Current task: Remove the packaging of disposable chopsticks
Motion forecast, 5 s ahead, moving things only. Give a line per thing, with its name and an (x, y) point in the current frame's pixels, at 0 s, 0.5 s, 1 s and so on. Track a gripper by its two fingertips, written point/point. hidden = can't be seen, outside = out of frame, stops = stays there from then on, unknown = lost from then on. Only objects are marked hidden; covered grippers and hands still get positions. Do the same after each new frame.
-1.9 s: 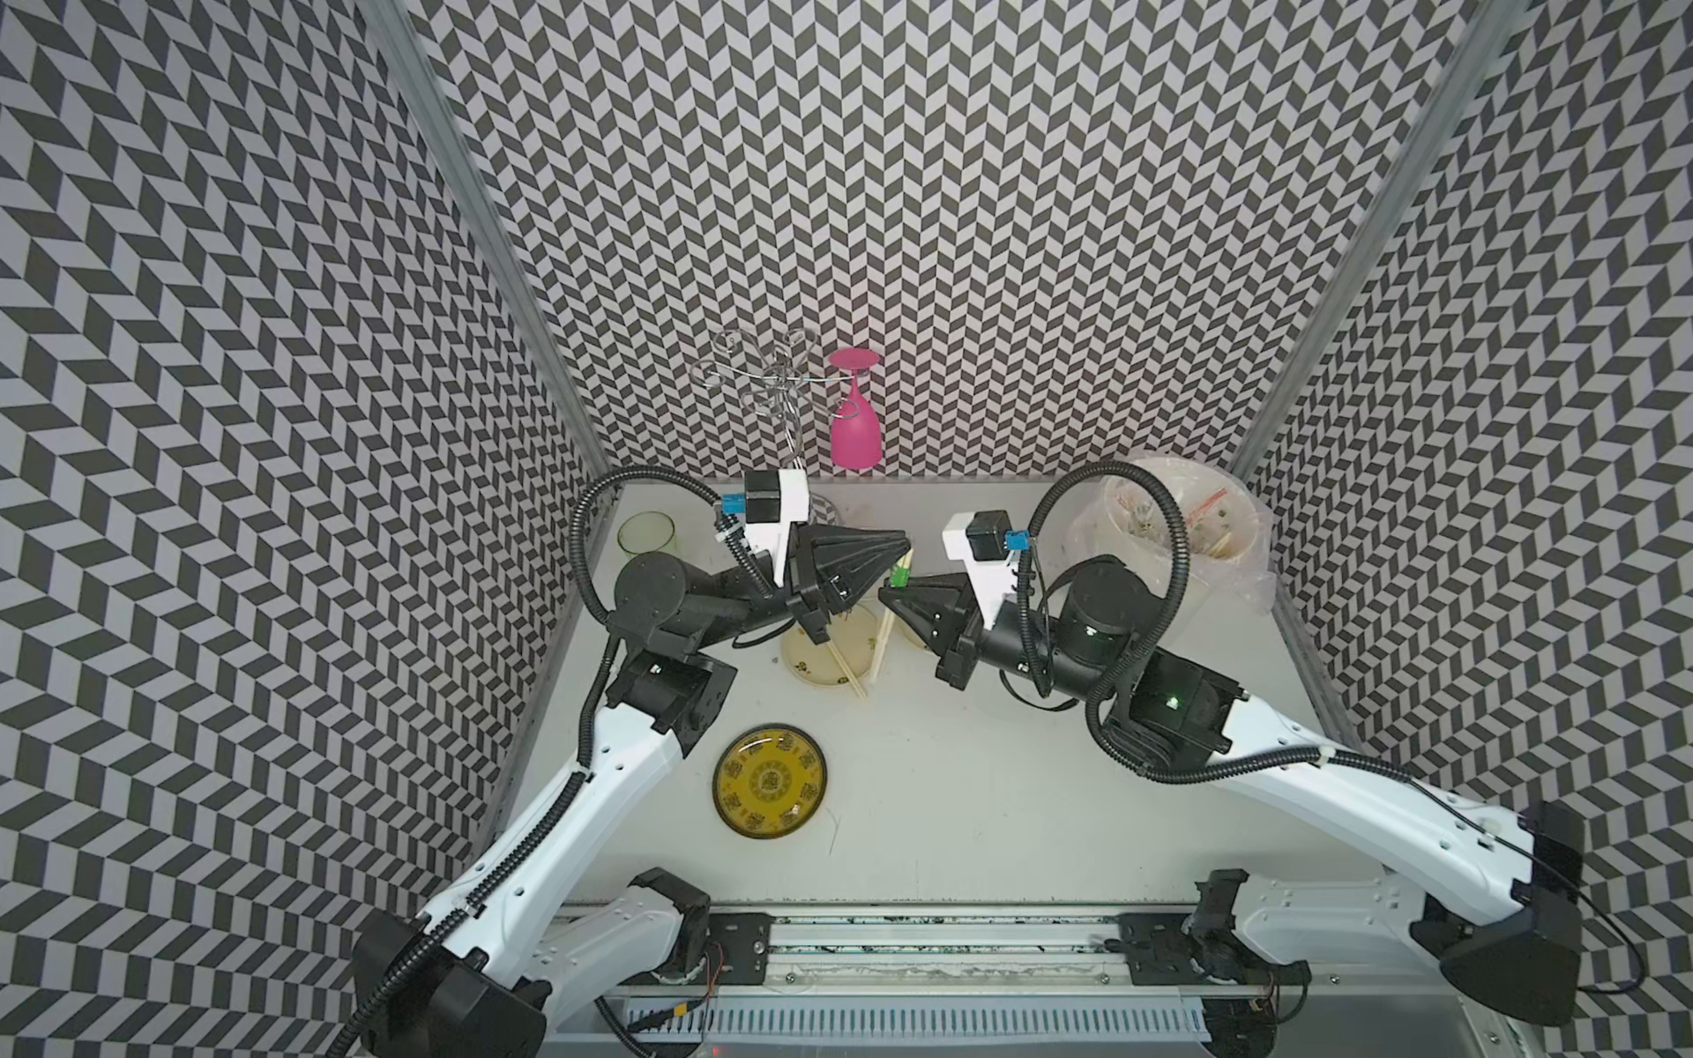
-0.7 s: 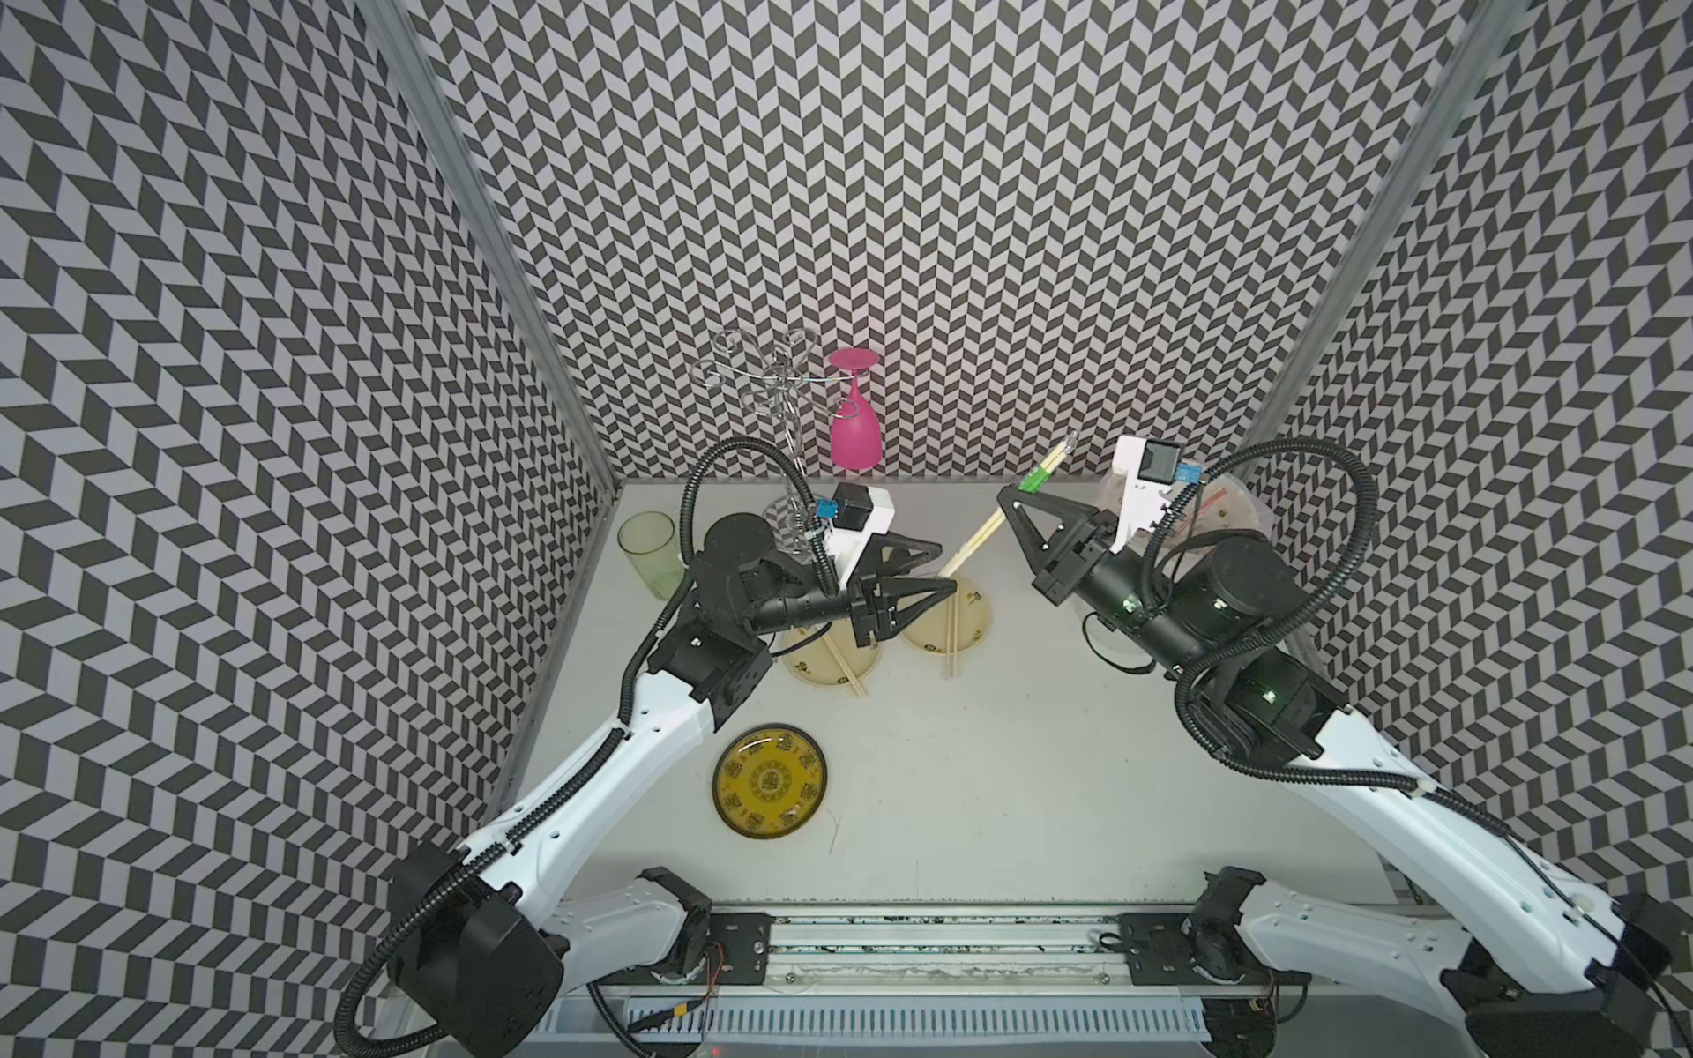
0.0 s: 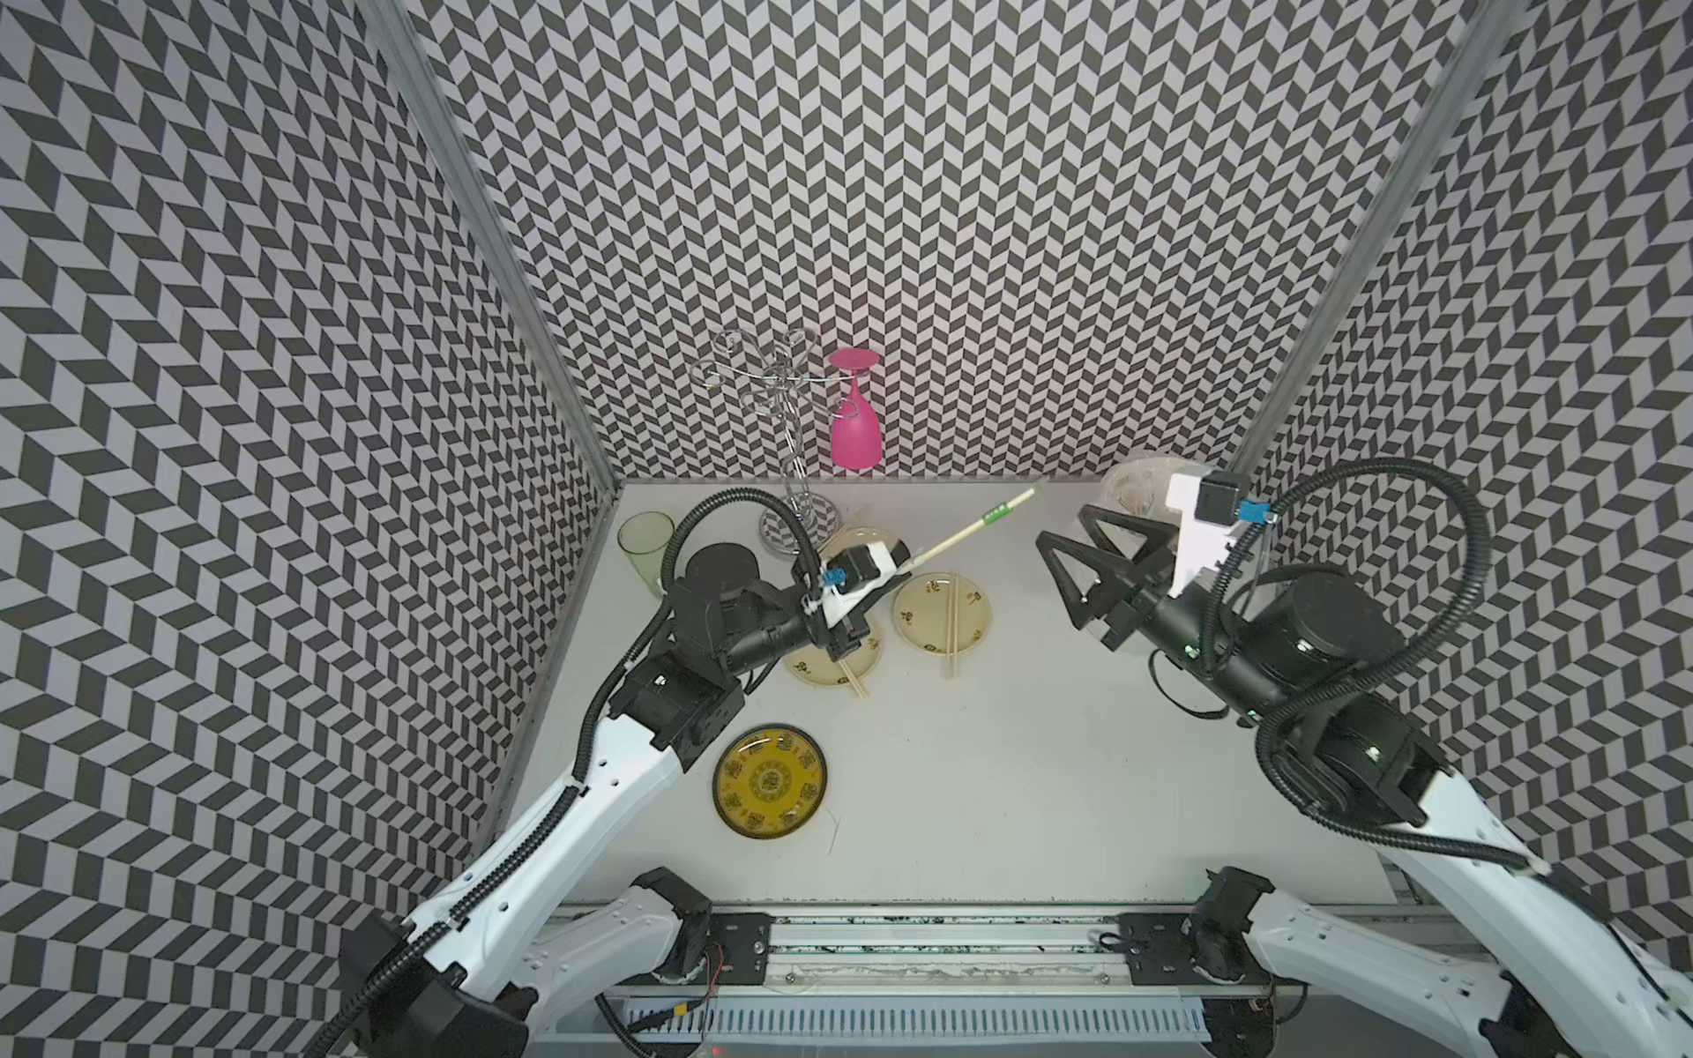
wooden chopsticks: (958, 537) (929, 608) (901, 678) (898, 688) (905, 590) (915, 579) (906, 590) (898, 601) (889, 617) (889, 637) (890, 642)
clear wrapper with green print: (958, 537) (929, 608) (901, 678) (898, 688) (905, 590) (915, 577) (906, 589) (898, 601) (889, 617) (889, 637) (890, 642)
left gripper: (902, 563)/(907, 571) (877, 611)/(881, 618) (852, 658)/(855, 666) (845, 644)/(856, 668) (815, 484)/(857, 542) (854, 500)/(876, 542) (867, 518)/(880, 547) (879, 535)/(884, 551) (887, 558)/(889, 569) (894, 585)/(896, 594) (894, 579)/(898, 613)
right gripper: (1082, 510)/(1037, 537) (1006, 600)/(980, 619) (930, 689)/(923, 701) (915, 708)/(913, 717) (923, 635)/(920, 643) (931, 624)/(928, 632) (926, 622)/(916, 643) (920, 620)/(904, 654) (915, 636)/(903, 681) (902, 665)/(894, 702) (888, 687)/(883, 705)

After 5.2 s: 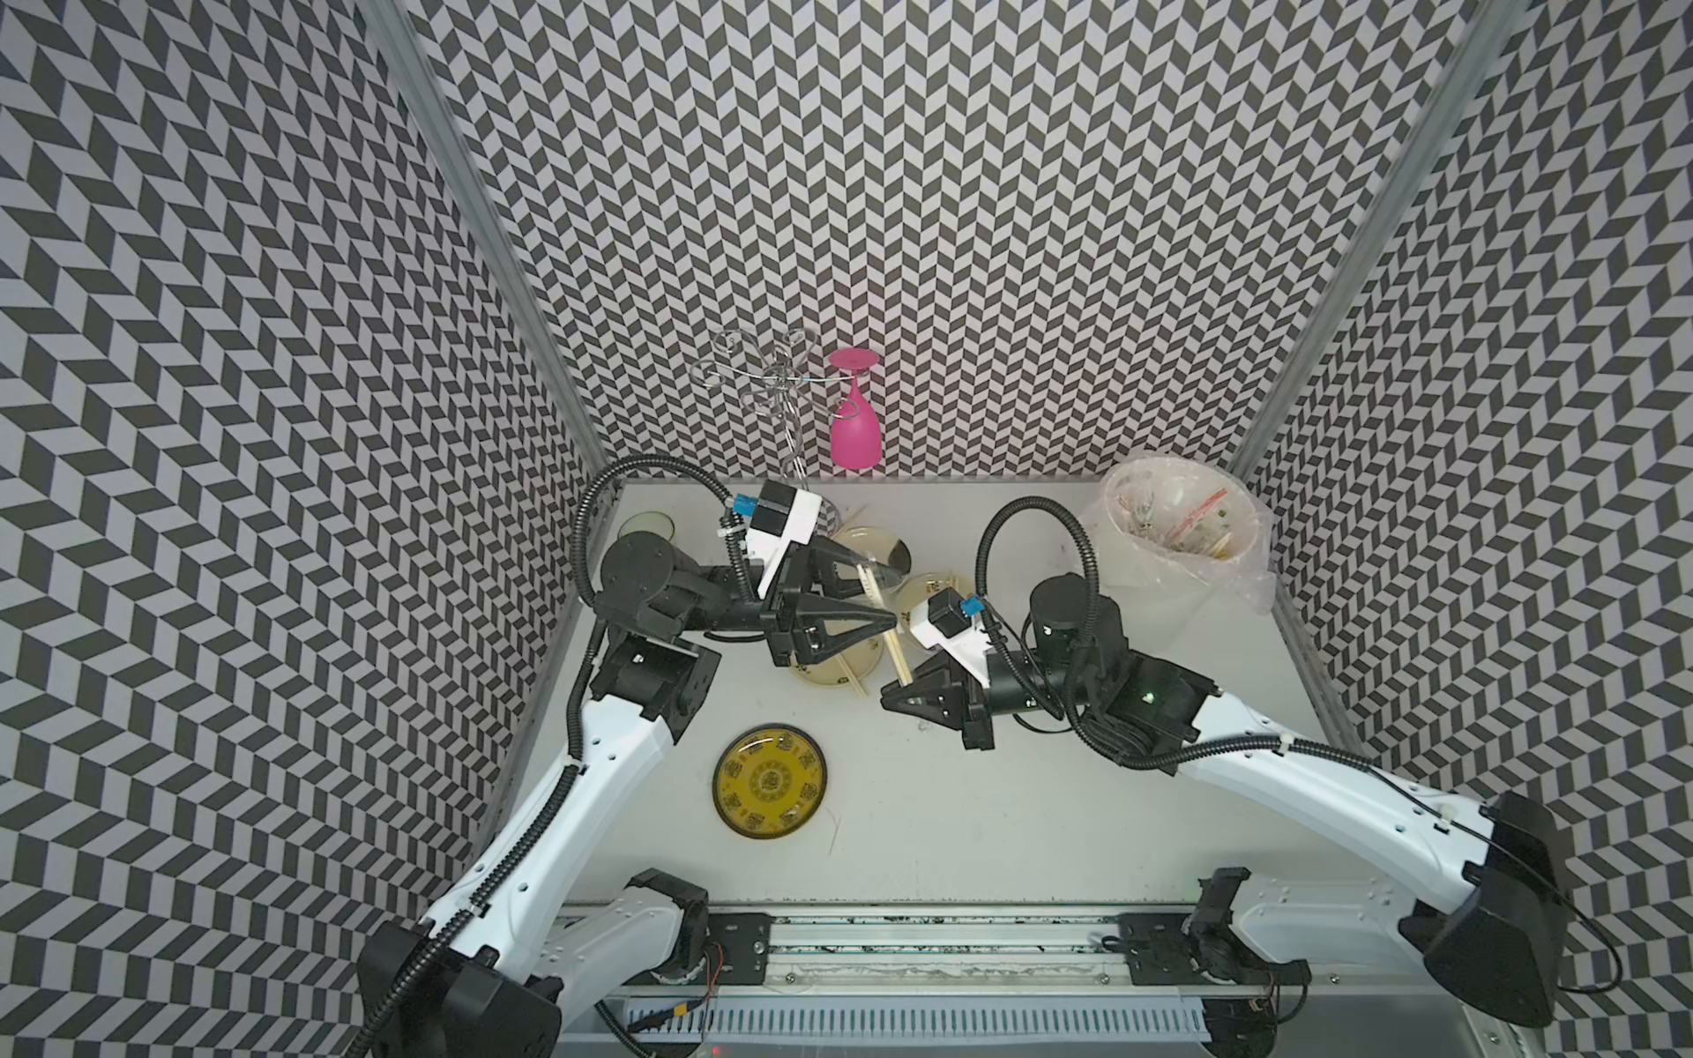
wooden chopsticks: (889, 640) (899, 632) (897, 651) (897, 645) (860, 606) (848, 571) (858, 524) (889, 485) (906, 544) (896, 628) (892, 662)
clear wrapper with green print: (889, 640) (899, 632) (897, 651) (897, 645) (860, 606) (848, 570) (858, 520) (889, 479) (906, 542) (896, 627) (892, 662)
left gripper: (892, 569)/(897, 619) (881, 548)/(886, 598) (878, 550)/(881, 574) (870, 548)/(873, 558) (828, 478)/(833, 488) (822, 456)/(827, 467) (847, 467)/(852, 477) (848, 488)/(866, 512) (827, 501)/(863, 533) (864, 530)/(878, 551) (882, 549)/(886, 559)
right gripper: (884, 693)/(881, 704) (889, 682)/(886, 693) (892, 698)/(889, 709) (892, 698)/(889, 709) (844, 669)/(844, 679) (822, 628)/(822, 639) (828, 578)/(828, 589) (850, 539)/(850, 550) (867, 595)/(867, 606) (873, 682)/(873, 693) (876, 718)/(876, 729)

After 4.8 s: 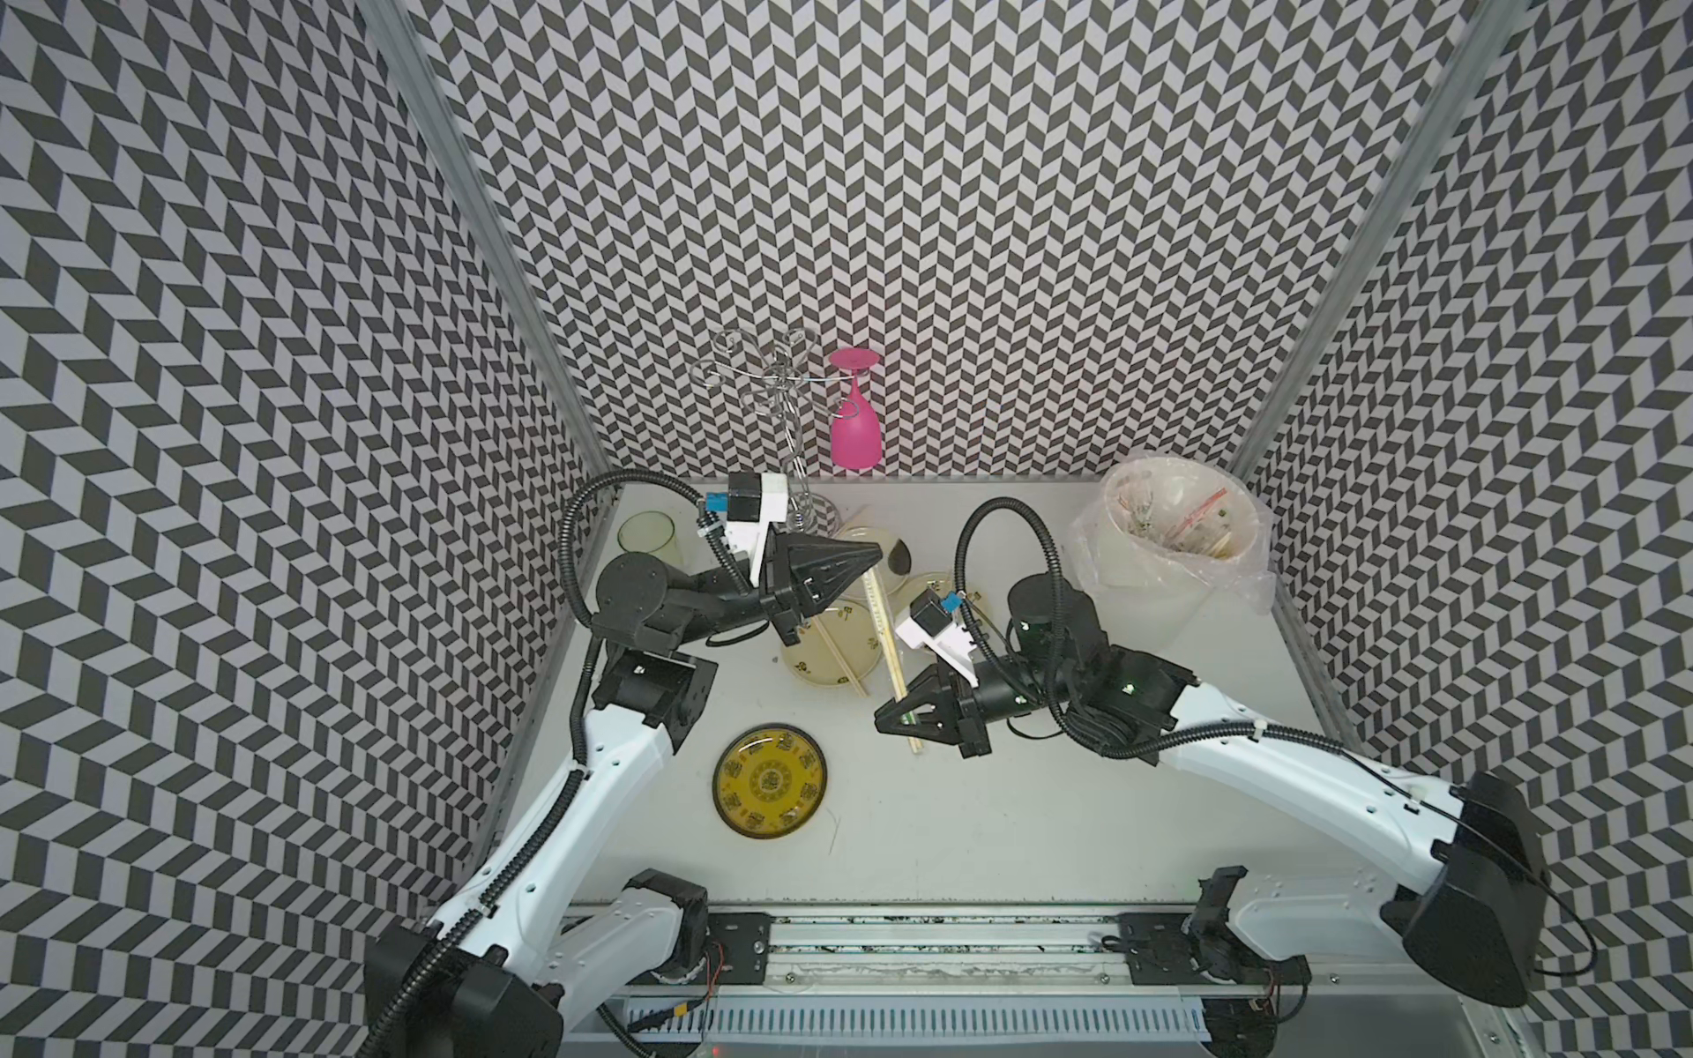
wooden chopsticks: (892, 659) (892, 667) (892, 671) (893, 666) (896, 653) (904, 627) (913, 600) (942, 554) (963, 505) (962, 512) (937, 581)
clear wrapper with green print: (892, 659) (892, 667) (892, 671) (893, 666) (896, 653) (904, 627) (913, 600) (937, 591) (947, 567) (939, 570) (921, 640)
left gripper: (878, 545)/(884, 555) (887, 555)/(890, 564) (889, 558)/(892, 566) (889, 546)/(892, 554) (893, 528)/(896, 535) (902, 494)/(906, 502) (910, 460)/(915, 468) (955, 504)/(960, 513) (963, 553)/(967, 562) (906, 547)/(922, 576) (888, 539)/(911, 586)
right gripper: (876, 717)/(876, 727) (878, 721)/(878, 732) (880, 724)/(880, 735) (879, 721)/(879, 731) (876, 711)/(876, 721) (880, 681)/(880, 691) (884, 651)/(884, 661) (917, 595)/(917, 606) (925, 541)/(925, 551) (918, 545)/(918, 556) (903, 613)/(903, 623)

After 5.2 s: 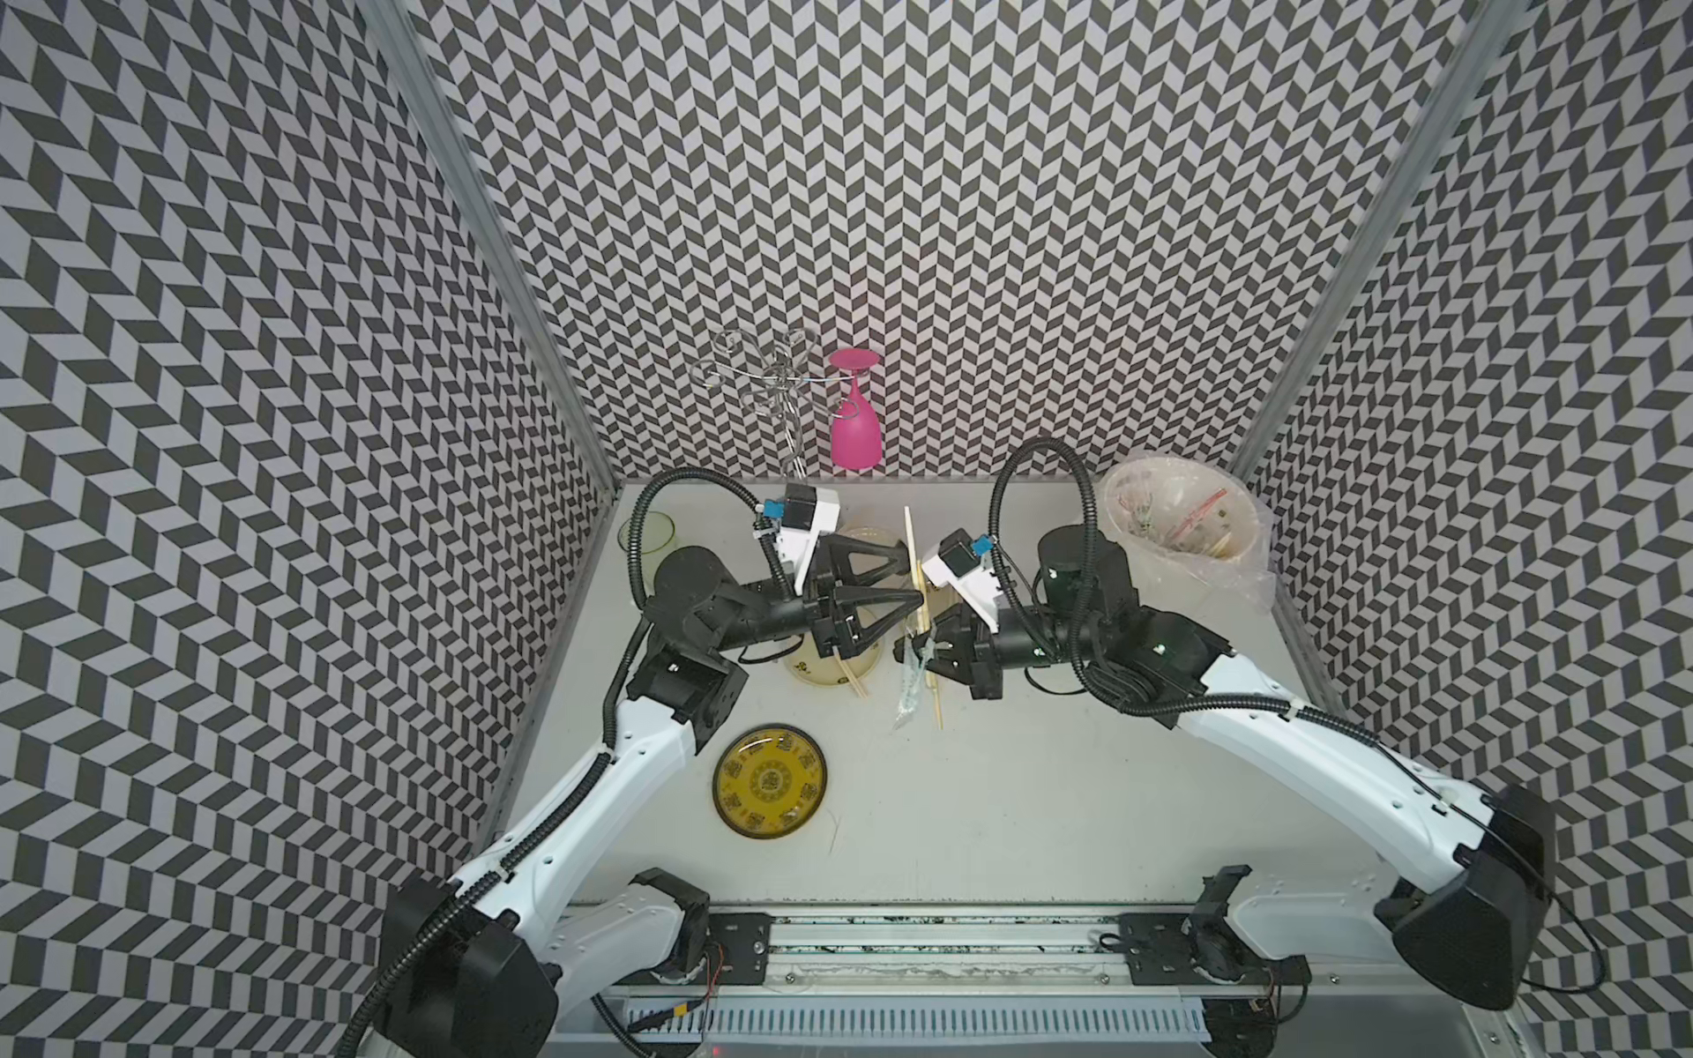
wooden chopsticks: (923, 614) (918, 616) (904, 592) (834, 539) (828, 534) stops
clear wrapper with green print: (913, 680) (909, 682) (896, 659) (858, 602) (849, 585) (861, 594) (909, 621) (1001, 594) (1136, 512) (1185, 487) (1176, 502)
left gripper: (905, 550)/(923, 598) (930, 585)/(932, 595) (918, 574)/(921, 582) (852, 518)/(858, 529) (841, 508)/(849, 518) (835, 510)/(842, 521) stops
right gripper: (894, 645)/(894, 656) (889, 645)/(889, 657) (896, 624)/(892, 646) (911, 597)/(893, 633) (856, 608)/(841, 635) (856, 606)/(854, 617) (908, 633)/(908, 641) (993, 603)/(992, 611) (1121, 518)/(1117, 526) (1168, 482)/(1169, 501) (1161, 480)/(1173, 515)

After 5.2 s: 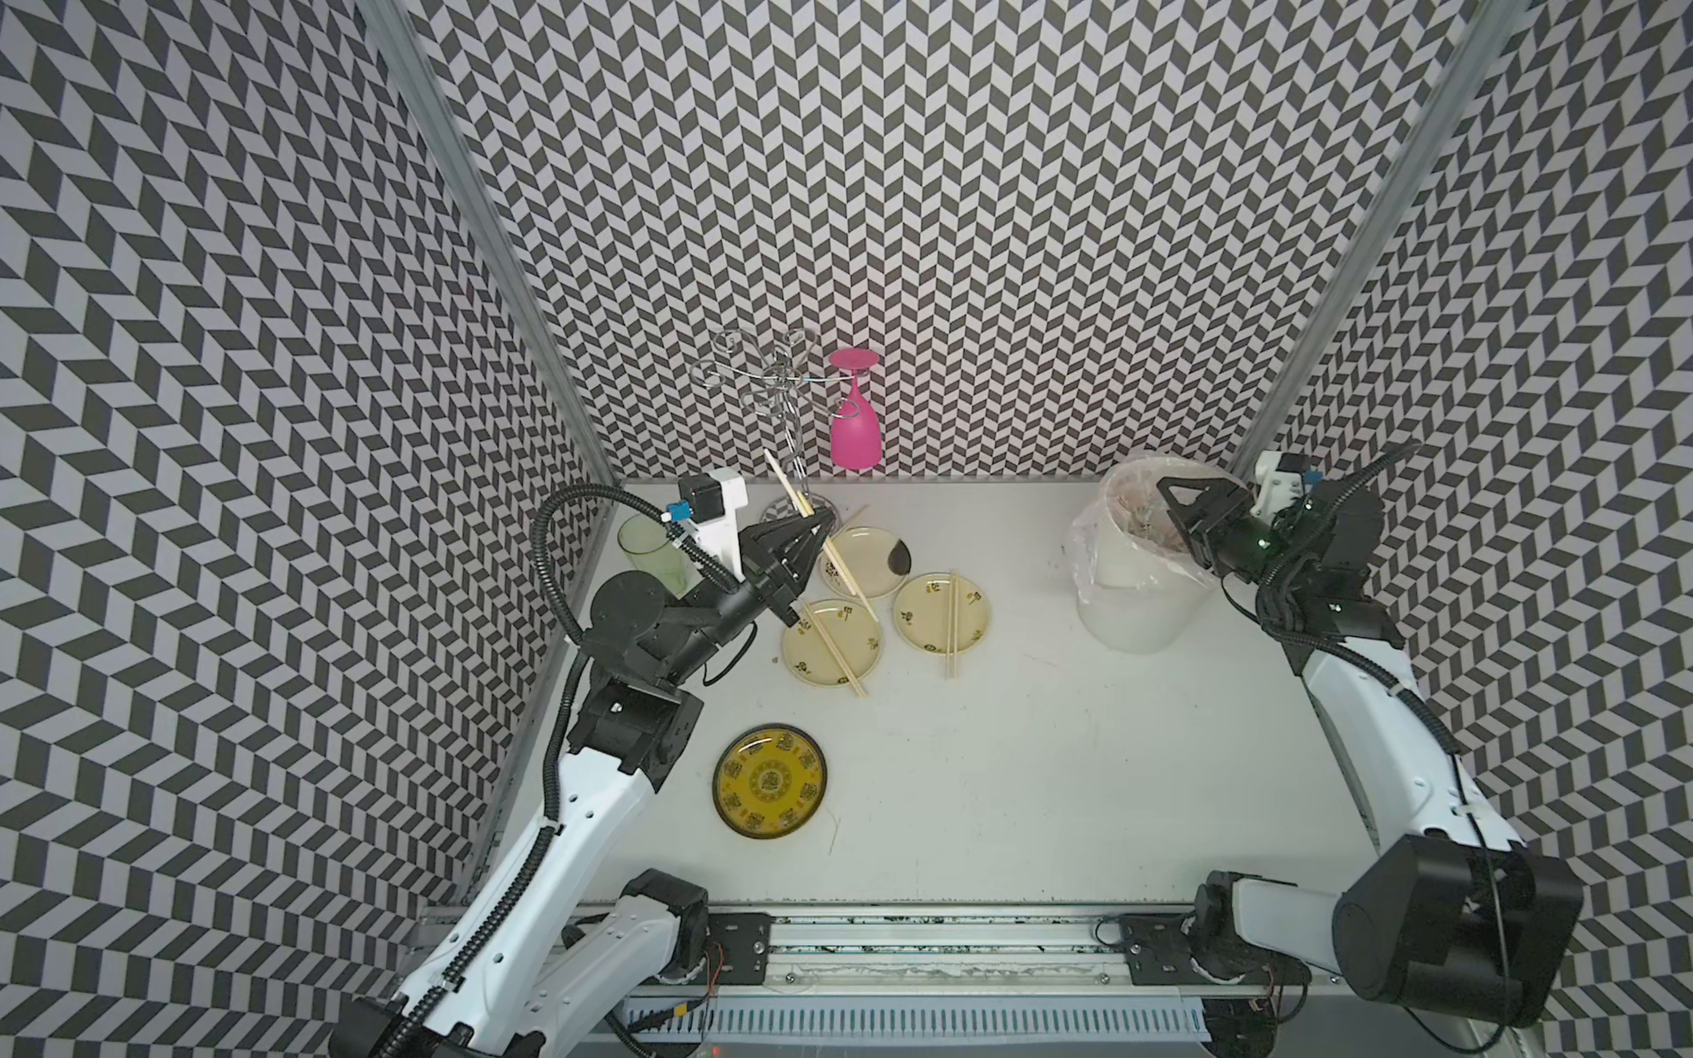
wooden chopsticks: (823, 534) (823, 534) (820, 534) (813, 547) (807, 579) (802, 610) (799, 652) (799, 709) (778, 770) stops
left gripper: (825, 513)/(831, 524) (825, 513)/(831, 524) (823, 512)/(828, 523) (818, 522)/(823, 533) (811, 551)/(817, 562) (805, 580)/(811, 591) (752, 592)/(772, 599) (627, 579)/(685, 574) (624, 611)/(685, 600) (664, 608)/(706, 598) (701, 693)/(730, 698)
right gripper: (1159, 479)/(1174, 521) (1168, 451)/(1190, 501) (1077, 505)/(1083, 539) (935, 618)/(923, 638) (885, 636)/(876, 652) (834, 653)/(830, 666) (805, 682)/(805, 693) (807, 727)/(812, 738) (778, 786)/(786, 793) stops

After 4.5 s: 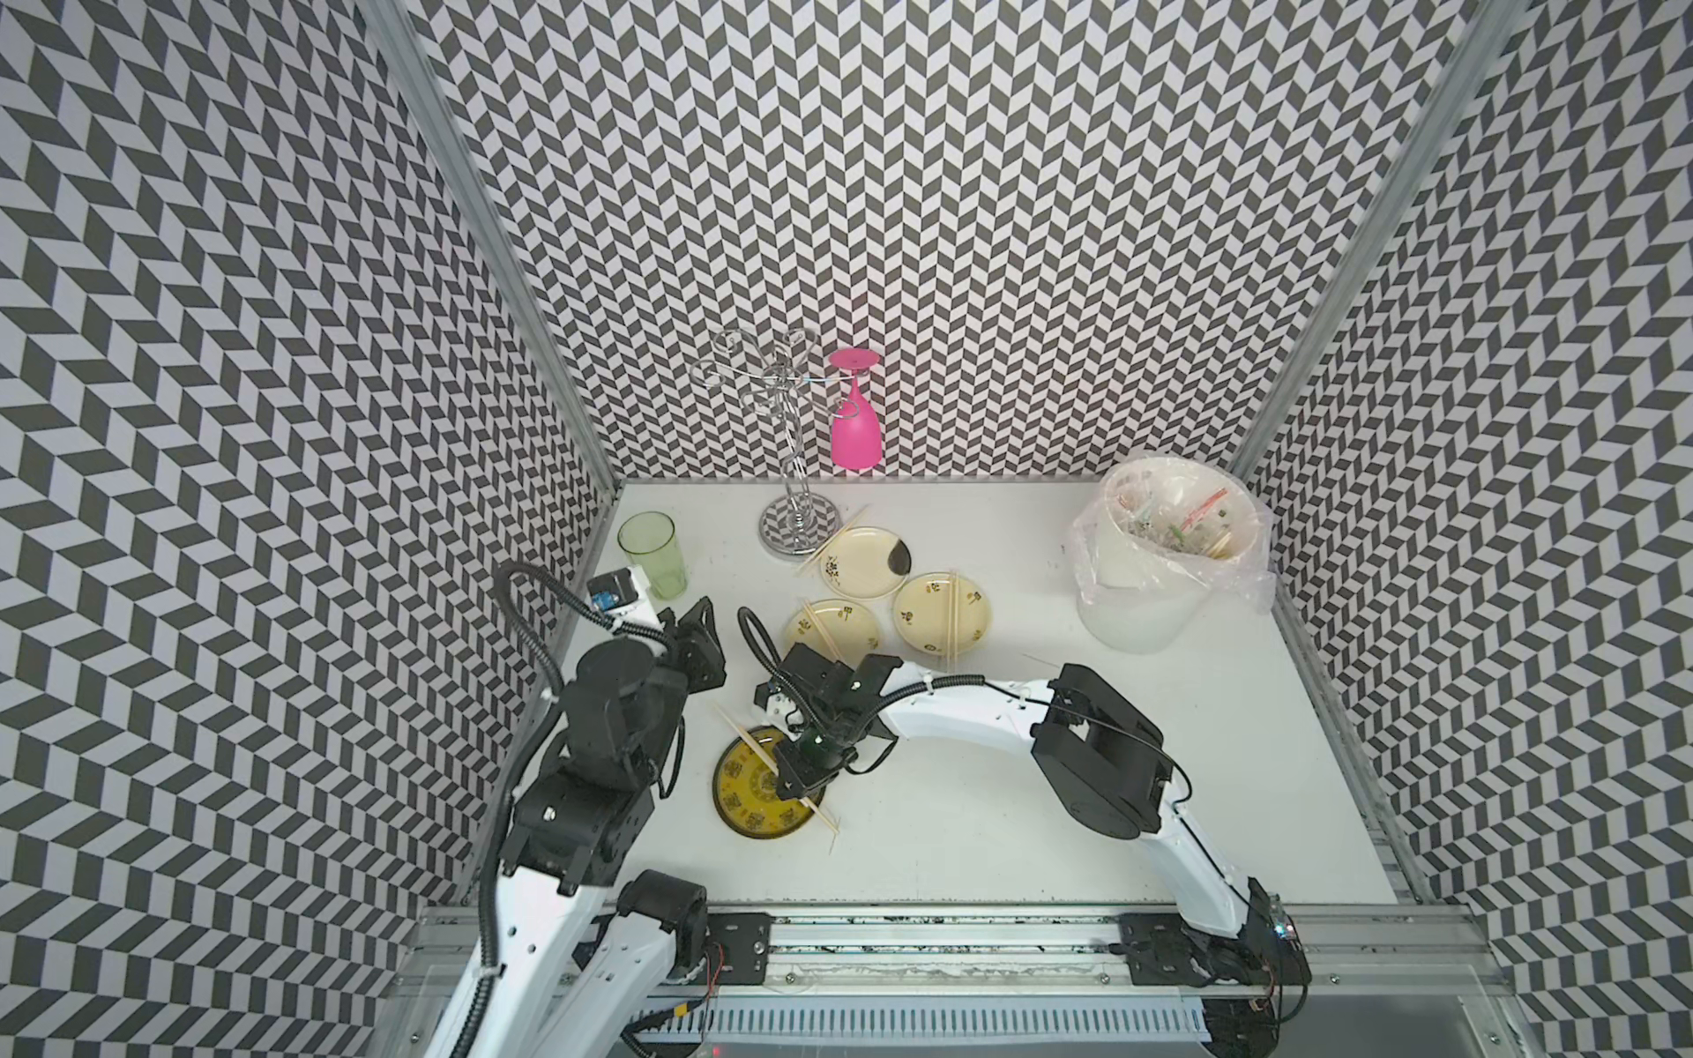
left gripper: (664, 608)/(706, 598) (701, 693)/(730, 698) (727, 759)/(743, 777) (740, 774)/(753, 794) (743, 771)/(757, 792) (747, 756)/(760, 778) (749, 756)/(762, 775) (741, 746)/(755, 764) (729, 724)/(747, 742) (696, 664)/(723, 673) (627, 608)/(666, 589)
right gripper: (778, 786)/(786, 793) (778, 786)/(786, 793) (779, 790)/(787, 798) (780, 793)/(788, 801) (780, 793)/(788, 801) (779, 793)/(787, 801) (773, 793)/(788, 801) (767, 779)/(784, 790) (766, 762)/(785, 776) (825, 717)/(834, 733) (1035, 585)/(996, 599)

